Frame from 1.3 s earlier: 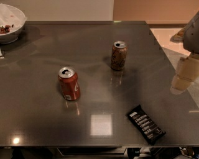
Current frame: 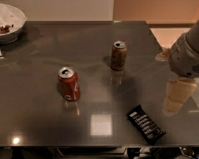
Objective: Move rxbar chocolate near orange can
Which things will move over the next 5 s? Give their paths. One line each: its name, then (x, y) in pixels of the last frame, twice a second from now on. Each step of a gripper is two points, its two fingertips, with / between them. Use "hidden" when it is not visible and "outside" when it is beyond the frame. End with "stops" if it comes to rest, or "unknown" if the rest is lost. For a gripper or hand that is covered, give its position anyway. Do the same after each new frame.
black chocolate RXBAR: (146, 125) (146, 125) (146, 125) (146, 125) (146, 125) (146, 124) (144, 122) (143, 119) (141, 108) (139, 94) (136, 82)
robot gripper with beige fingers: (168, 113)/(156, 58) (162, 125)/(152, 69) (156, 134)/(153, 79) (151, 141)/(154, 88) (147, 146)/(153, 98) (144, 147)/(152, 107) (145, 138)/(150, 114) (145, 129)/(149, 118) (144, 117)/(148, 107) (141, 102)/(145, 93) (137, 89)/(141, 80)

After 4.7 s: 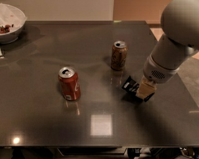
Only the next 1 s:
black chocolate RXBAR: (138, 89) (135, 80) (133, 75)
robot gripper with beige fingers: (140, 97)/(144, 88) (137, 87)/(141, 79) (134, 81)/(138, 73)

